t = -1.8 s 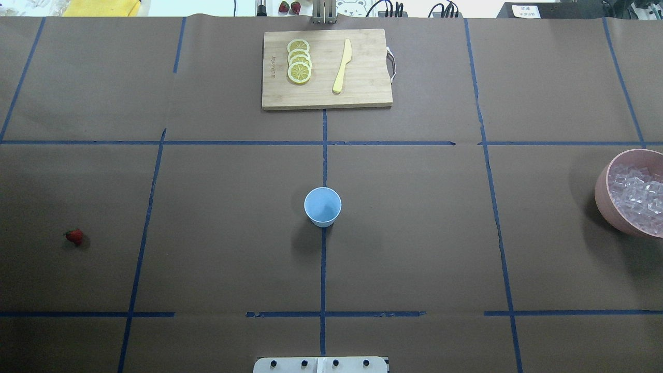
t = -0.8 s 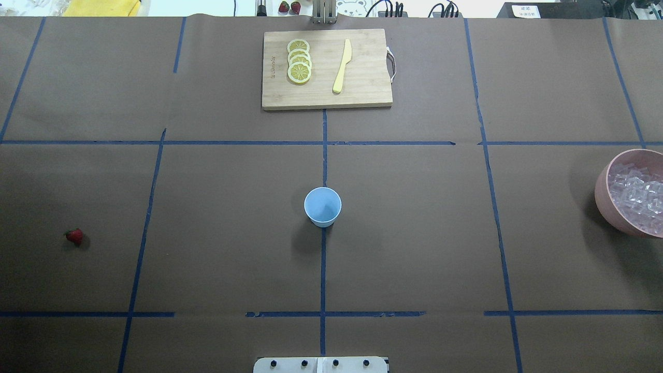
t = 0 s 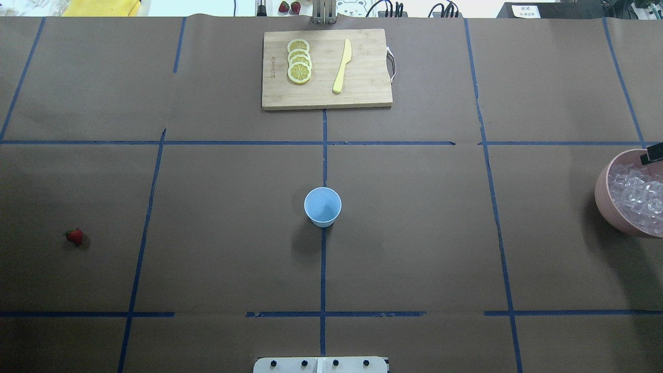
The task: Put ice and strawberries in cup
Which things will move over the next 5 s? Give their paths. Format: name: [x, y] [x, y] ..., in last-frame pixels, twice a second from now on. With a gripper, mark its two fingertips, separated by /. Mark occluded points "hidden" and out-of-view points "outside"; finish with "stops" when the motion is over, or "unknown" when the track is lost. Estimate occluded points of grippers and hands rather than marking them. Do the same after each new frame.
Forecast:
clear ice cube: [645, 188] [645, 188] [645, 188] [645, 188] [645, 185] [643, 179] [641, 172] [620, 137] [544, 127] [437, 159] hidden
robot's right gripper: [641, 161]/outside [638, 171]/outside [637, 180]/outside [640, 183]/outside [640, 188]/outside [644, 188]/[657, 187] [636, 173]/[649, 172] [613, 134]/[626, 132] [537, 119]/[550, 117] [423, 158]/[437, 157] [345, 196]/[360, 195]

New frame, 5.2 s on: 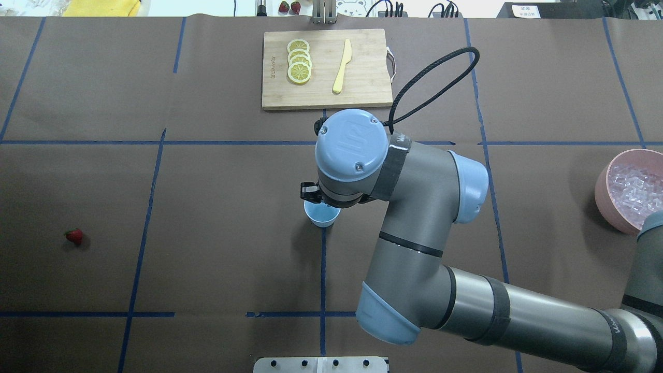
robot's right gripper: [330, 202]/[345, 201] [323, 199]/[338, 199] [322, 198]/[337, 198] [314, 198]/[342, 198] [318, 180]/[361, 179] [401, 142]/[443, 135] [532, 126]/[568, 111] [620, 146]/[650, 124] [640, 168]/outside [633, 188]/[653, 160] [630, 203]/[648, 176]

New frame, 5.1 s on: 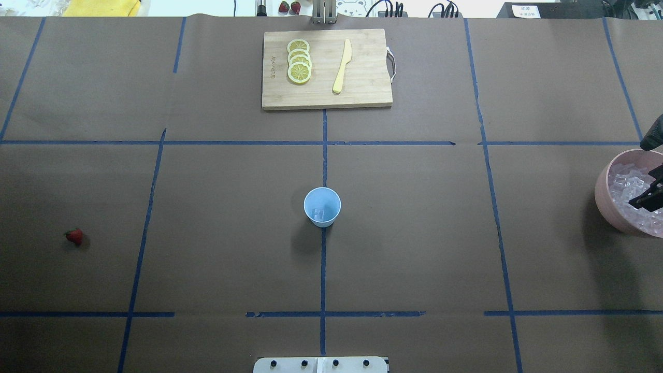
clear ice cube: [637, 200] [637, 200] [636, 199] [635, 196] [636, 175] [605, 150] [504, 160] [404, 171] [324, 184] hidden hidden
robot's right gripper: [630, 204]/[648, 177] [631, 209]/[647, 184] [633, 205]/[641, 193] [632, 201]/[637, 194] [640, 183]/[646, 177] [610, 144]/[618, 141] [517, 132]/[525, 130] [397, 156]/[407, 155] [321, 186]/[332, 186] [316, 203]/[326, 203] [305, 204]/[335, 203]

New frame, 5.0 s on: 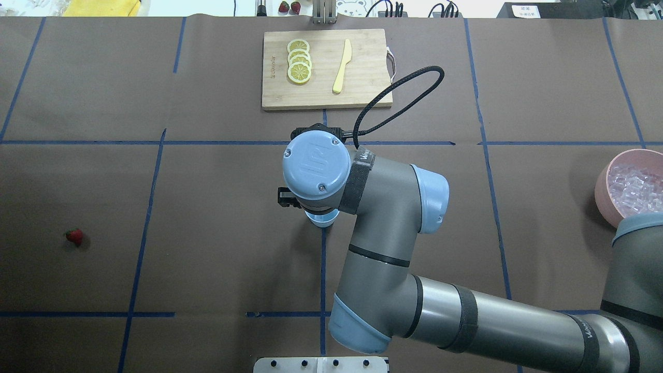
robot's right gripper: [303, 204]/[337, 203] [303, 192]/[346, 192] [320, 174]/[364, 175] [404, 153]/[447, 147] [536, 145]/[577, 132] [639, 172]/outside [642, 179]/outside [640, 194]/outside [641, 204]/outside [645, 206]/[662, 202] [644, 204]/[656, 201]

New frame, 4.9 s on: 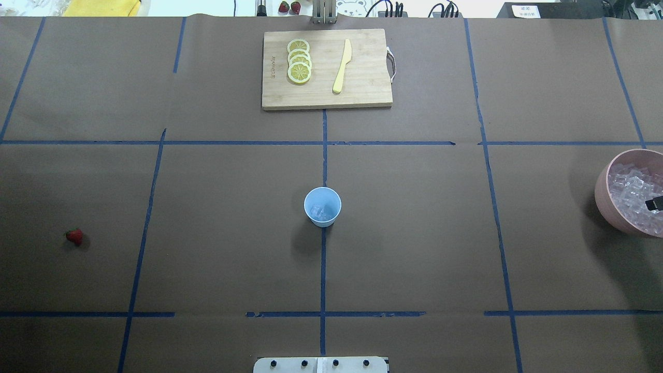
clear ice cube: [654, 210] [641, 188] [594, 162] [491, 165] [387, 168] [343, 179] [318, 191] [328, 209] stops
robot's right gripper: [645, 205]/[657, 202] [637, 190]/[650, 187] [598, 142]/[612, 139] [494, 131]/[510, 129] [375, 161]/[392, 161] [318, 176]/[334, 177] [309, 185]/[324, 186] [305, 191]/[334, 192] [299, 182]/[342, 184] [350, 140]/[394, 139] [471, 108]/[513, 100]

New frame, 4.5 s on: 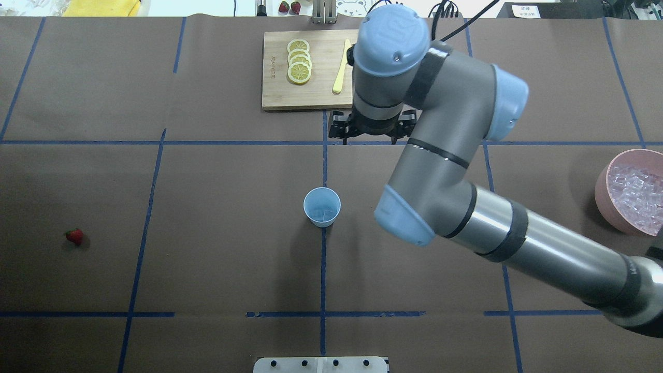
robot's left gripper: outside outside outside outside outside outside/[38, 192] [45, 214]/[83, 219] [55, 224]/[91, 228] [56, 230]/[91, 235] [68, 233]/[80, 235] [72, 230]/[85, 232]
robot's right gripper: [349, 140]/[393, 140] [468, 109]/[510, 100] [637, 106]/outside outside outside stops

